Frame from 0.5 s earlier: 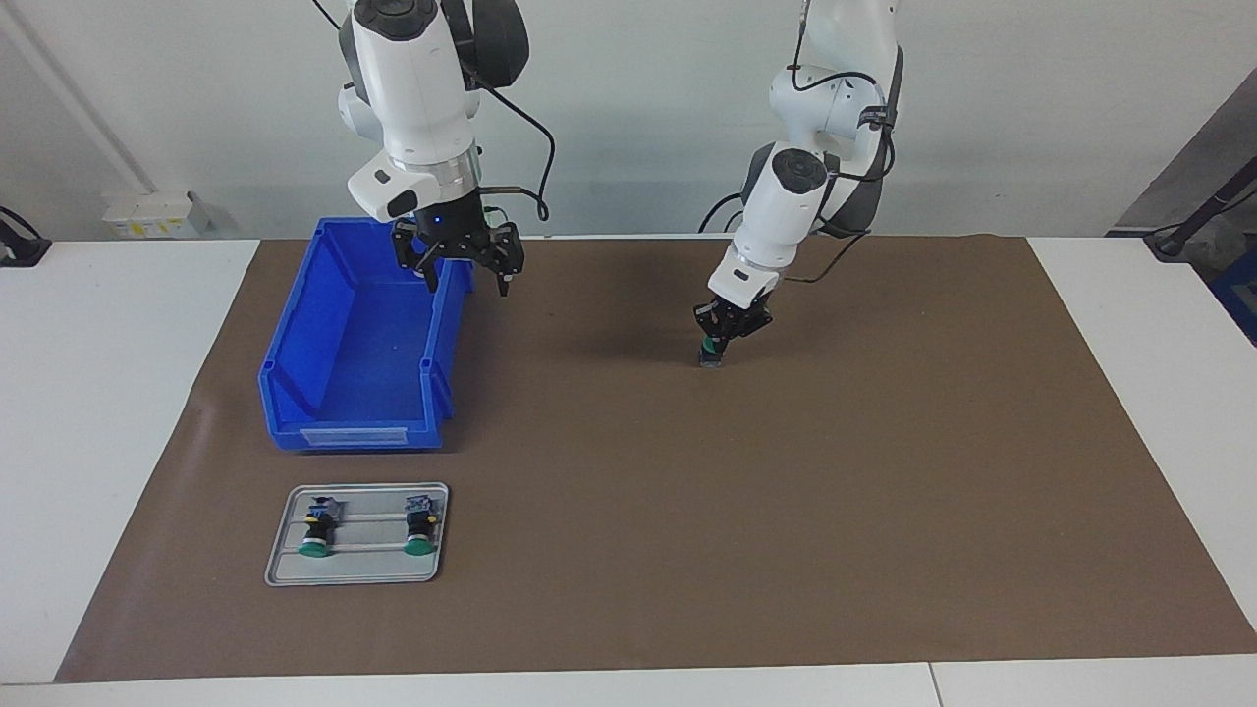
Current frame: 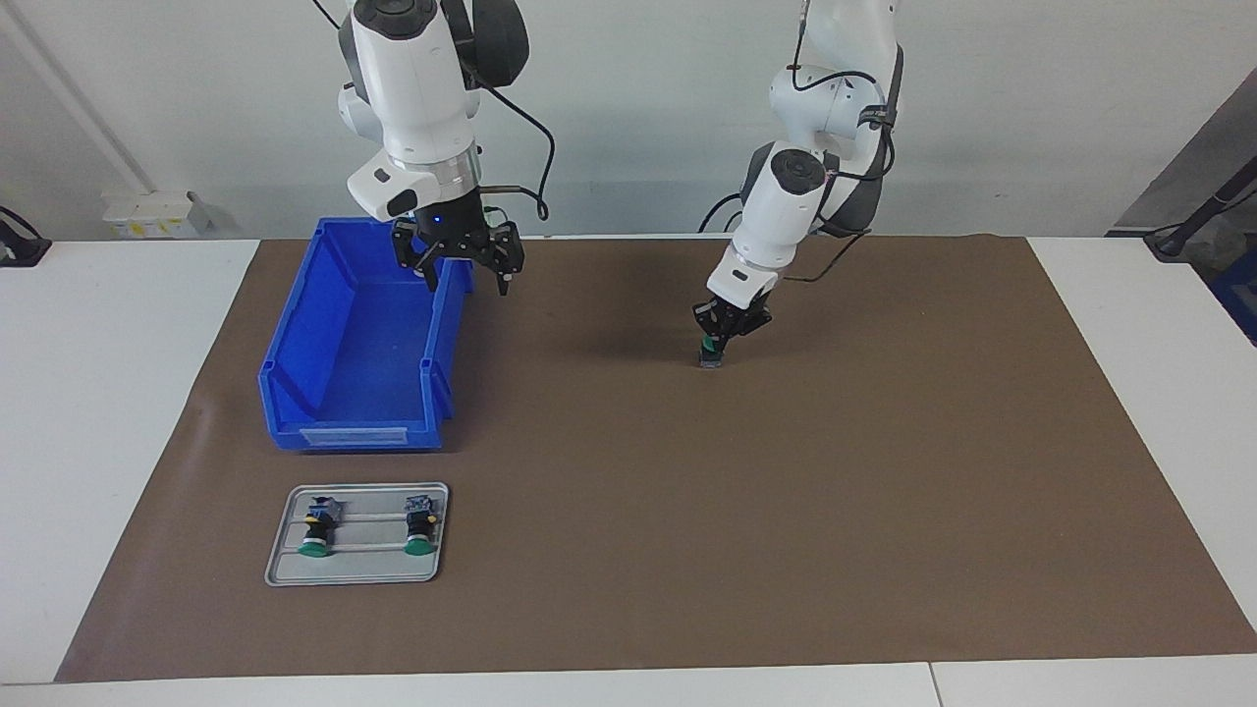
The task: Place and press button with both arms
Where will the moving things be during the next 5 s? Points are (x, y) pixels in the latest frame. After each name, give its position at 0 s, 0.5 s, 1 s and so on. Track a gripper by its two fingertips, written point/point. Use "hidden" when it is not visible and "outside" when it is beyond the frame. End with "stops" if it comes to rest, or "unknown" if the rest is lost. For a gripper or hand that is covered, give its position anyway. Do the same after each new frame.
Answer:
green push button: (709, 352) (710, 351) (711, 350) (711, 350) (711, 350) (711, 350) (711, 350) (711, 350) (711, 350) (710, 343) (672, 330)
robot's left gripper: (716, 344)/(717, 344) (723, 335)/(724, 335) (814, 329)/(818, 329) (920, 305)/(940, 303) (954, 279)/(1009, 274) (952, 273)/(1017, 267) (948, 267)/(1012, 260) (949, 254)/(1015, 248) stops
robot's right gripper: (437, 287)/(501, 290) (441, 286)/(505, 289) (496, 293)/(558, 292) (615, 308)/(673, 310) (691, 323)/(743, 327) (706, 344)/(755, 349) (695, 352)/(740, 355) (688, 350)/(732, 352) (694, 352)/(725, 353) (699, 349)/(722, 350) (644, 328)/(669, 331)

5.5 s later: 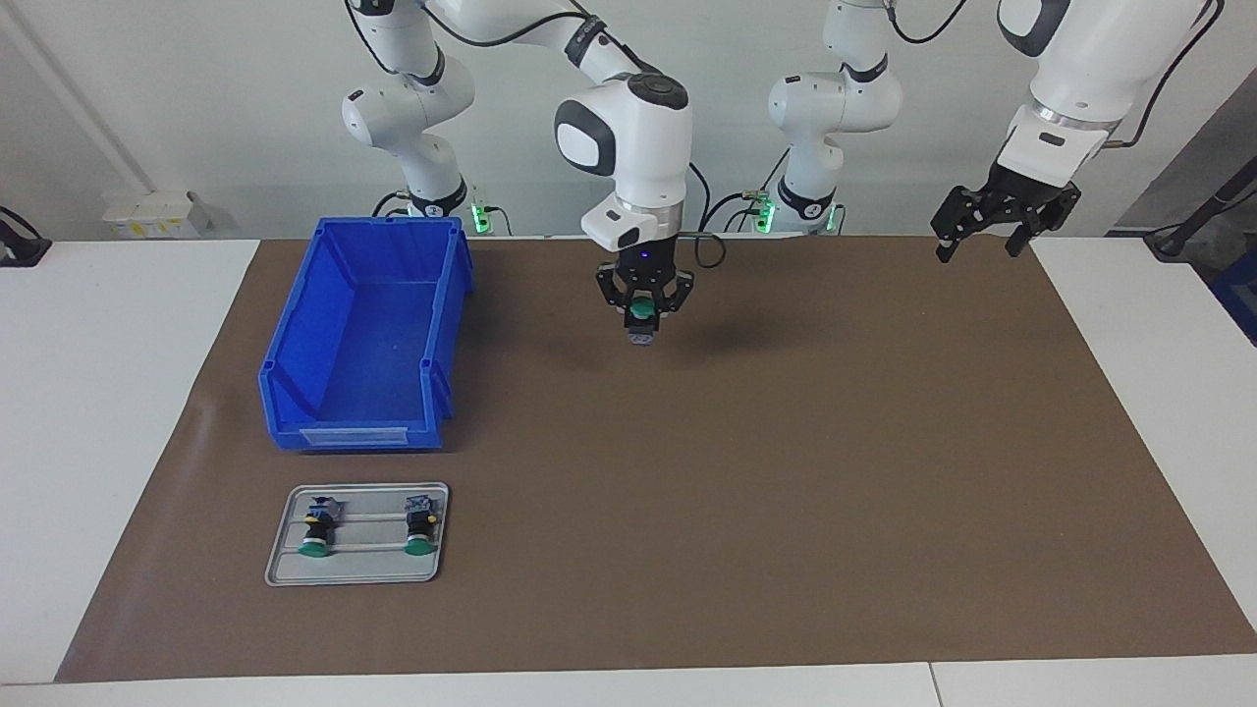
green push button: (642, 320) (437, 322) (400, 328) (381, 361) (374, 381) (370, 388) (367, 397) stops
robot's right gripper: (532, 313)/(559, 315) (424, 324)/(451, 322) (367, 338)/(392, 336) (373, 367)/(397, 365) (368, 391)/(391, 390) (358, 395)/(382, 394) (345, 392)/(384, 391) (311, 375)/(370, 376) (272, 318)/(340, 323) (274, 269)/(346, 272) (282, 258)/(354, 260)

